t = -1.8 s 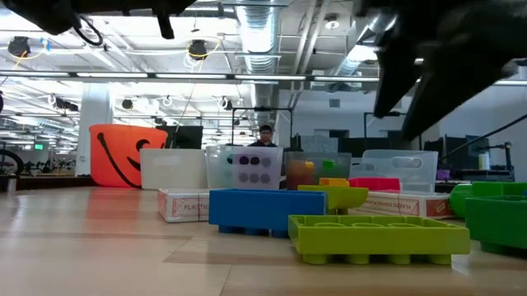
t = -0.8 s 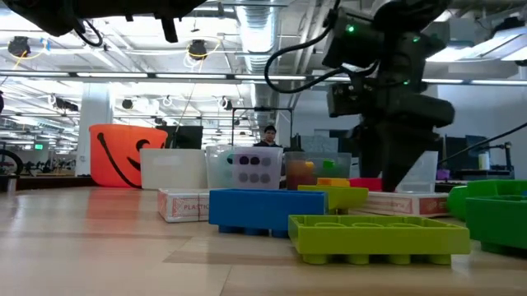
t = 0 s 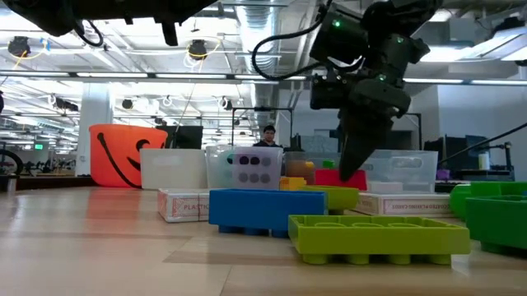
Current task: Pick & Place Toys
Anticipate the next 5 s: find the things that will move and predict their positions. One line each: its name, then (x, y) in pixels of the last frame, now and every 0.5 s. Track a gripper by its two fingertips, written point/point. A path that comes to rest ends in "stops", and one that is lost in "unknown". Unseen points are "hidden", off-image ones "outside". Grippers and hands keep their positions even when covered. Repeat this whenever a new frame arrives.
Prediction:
red toy block: (340, 180) (331, 181) (331, 181) (331, 181) (332, 181) (339, 184) (344, 185) (349, 186) (337, 185) (328, 184) (328, 184)
yellow toy block: (293, 185) (267, 184) stops
robot's left gripper: outside outside (221, 3)/(221, 3) outside outside outside outside outside outside outside outside
robot's right gripper: (343, 182)/(341, 183) (313, 149)/(313, 149) (322, 154)/(324, 153) (309, 151)/(335, 159) (320, 162)/(360, 171) (309, 189)/(353, 197) (321, 182)/(362, 188) (331, 203)/(367, 205) (320, 162)/(327, 163) (320, 93)/(322, 93) (313, 114)/(334, 116)

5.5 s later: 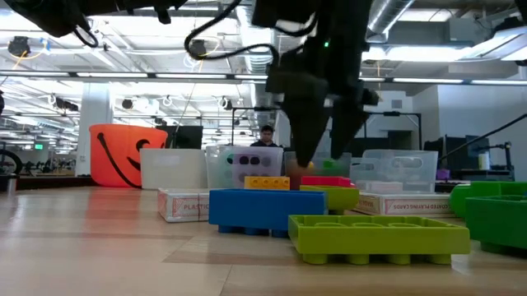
red toy block: (328, 184) (321, 185) (315, 185) (313, 137) (312, 76) (320, 91) (329, 106) (318, 155) (313, 168) stops
robot's left gripper: outside outside outside outside outside (198, 19)/(198, 19) (198, 18)/(198, 18) (210, 53)/(210, 53) (213, 72)/(213, 72) (222, 75)/(224, 60) (236, 135)/(247, 124)
robot's right gripper: (302, 165)/(334, 159) (307, 209)/(339, 199) (310, 206)/(324, 203) (305, 168)/(318, 164) (308, 87)/(320, 81) (364, 81)/(378, 78) (326, 107)/(339, 106) (306, 131)/(323, 131) (291, 77)/(306, 82) (318, 31)/(331, 43) (326, 36)/(342, 45)

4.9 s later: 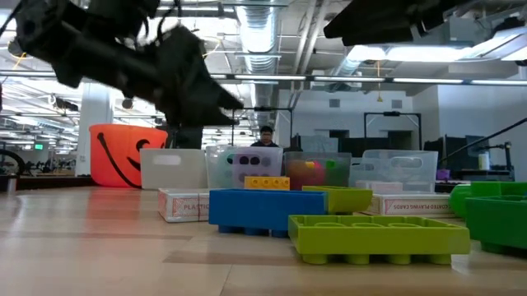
yellow toy block: (267, 184) (267, 184) (267, 184) (273, 144) (247, 76) (198, 62) hidden hidden hidden hidden hidden
robot's left gripper: (235, 122)/(243, 108) (256, 166)/(274, 163) (247, 187)/(264, 190) (264, 170)/(270, 169) (231, 67)/(236, 66) (179, 76)/(184, 76) (165, 96)/(184, 101) (213, 112)/(229, 89) (220, 101)/(222, 58) (209, 118)/(205, 72) (166, 153)/(156, 128)
robot's right gripper: (326, 35)/(343, 43) (321, 61)/(339, 62) (316, 65)/(335, 64) (316, 61)/(335, 62) (317, 49)/(335, 57) (316, 48)/(333, 59) (311, 54)/(329, 64) (316, 53)/(328, 60) (317, 55)/(327, 62) (311, 67)/(322, 69) (314, 83)/(324, 80)

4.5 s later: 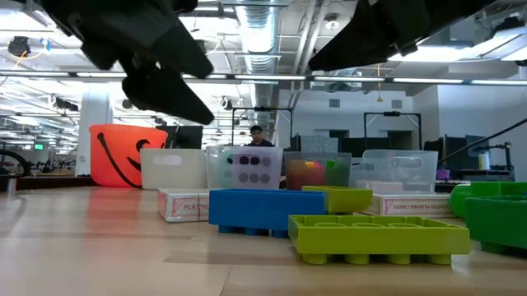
lime curved toy block: (338, 200) (338, 200) (338, 200) (338, 200) (338, 200) (338, 200) (339, 200) (341, 202) (344, 204) (349, 205) (349, 205)
robot's left gripper: (209, 118)/(205, 72) (166, 153)/(156, 128) (167, 148)/(166, 110) (150, 170)/(166, 131) (149, 172)/(176, 130) (159, 166)/(185, 127) (161, 190)/(178, 178) (181, 196)/(199, 190) (194, 193)/(216, 172) (206, 187)/(234, 162) (214, 186)/(245, 163)
robot's right gripper: (311, 67)/(322, 69) (314, 83)/(324, 80) (328, 104)/(332, 101) (330, 108)/(334, 104) (332, 110)/(338, 108) (333, 111)/(338, 108) (334, 113)/(339, 109) (330, 127)/(337, 119) (325, 169)/(321, 147) (456, 84)/(405, 88) (461, 168)/(408, 163)

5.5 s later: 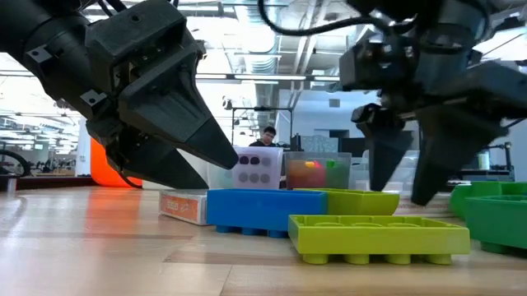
playing card box: (408, 205) (396, 202) (381, 200) (380, 199) (382, 200) (386, 201) (384, 201) stops
robot's left gripper: (208, 190)/(235, 165) (223, 195)/(242, 183) (236, 197)/(258, 187) (231, 202)/(251, 188) (228, 203)/(248, 184) stops
robot's right gripper: (414, 202)/(375, 192) (391, 202)/(361, 190) (374, 200)/(358, 186) (367, 199)/(355, 190) (373, 193)/(359, 197) (367, 191)/(353, 194) (368, 192)/(351, 192) (357, 192)/(343, 190) (355, 192)/(342, 189) (360, 193)/(346, 191) (377, 217)/(358, 209)

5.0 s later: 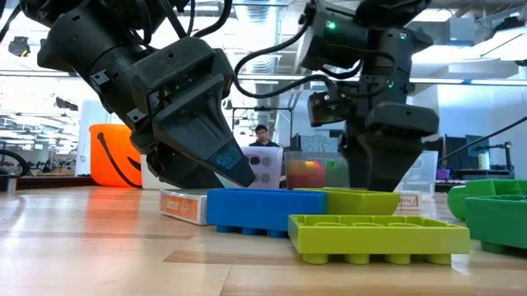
playing card box: (381, 201) (357, 181) (357, 104) (382, 84) (393, 159) (394, 171) stops
green rounded toy: (479, 201) (479, 201) (479, 201) (479, 201) (479, 201) (479, 201) (479, 201) (479, 201) (479, 201) (477, 200) (497, 201)
robot's left gripper: (228, 202)/(249, 184) (229, 202)/(249, 184) (227, 205)/(246, 185) (227, 205)/(247, 184) (227, 205)/(247, 184) (231, 202)/(253, 177) (287, 135)/(315, 104) (304, 99)/(331, 63) (310, 103)/(332, 71) (311, 102)/(333, 68) (315, 99)/(335, 63)
robot's right gripper: (377, 217)/(358, 209) (357, 191)/(345, 188) (349, 110)/(350, 106) (377, 80)/(391, 77) (371, 98)/(383, 96) (364, 74)/(369, 73) (370, 38)/(374, 47) (391, 66)/(391, 73) (494, 103)/(445, 119) (507, 183)/(470, 184) (508, 228)/(475, 220)

